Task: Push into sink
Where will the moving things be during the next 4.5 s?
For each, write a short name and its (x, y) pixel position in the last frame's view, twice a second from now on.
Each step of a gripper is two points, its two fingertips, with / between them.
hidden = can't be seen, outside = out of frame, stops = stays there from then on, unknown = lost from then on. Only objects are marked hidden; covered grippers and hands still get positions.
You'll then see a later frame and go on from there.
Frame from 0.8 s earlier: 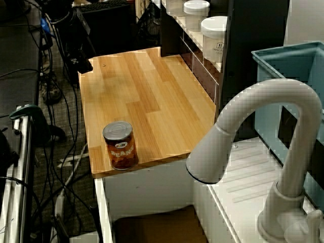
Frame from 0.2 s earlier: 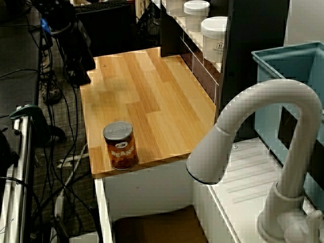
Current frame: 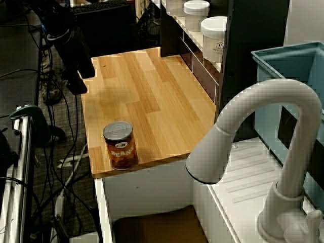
orange can of beans: (120, 145) (120, 145) (120, 145) (120, 145) (120, 145) (120, 145) (123, 145) (127, 144) (131, 143) (135, 144)
black robot gripper: (82, 93)/(91, 76) (83, 103)/(90, 84) (82, 115)/(88, 93) (78, 129)/(86, 105) (80, 141)/(88, 116) (88, 152)/(94, 126) (100, 157)/(106, 131) (110, 155)/(118, 128) (115, 154)/(124, 128) (119, 156)/(130, 129)

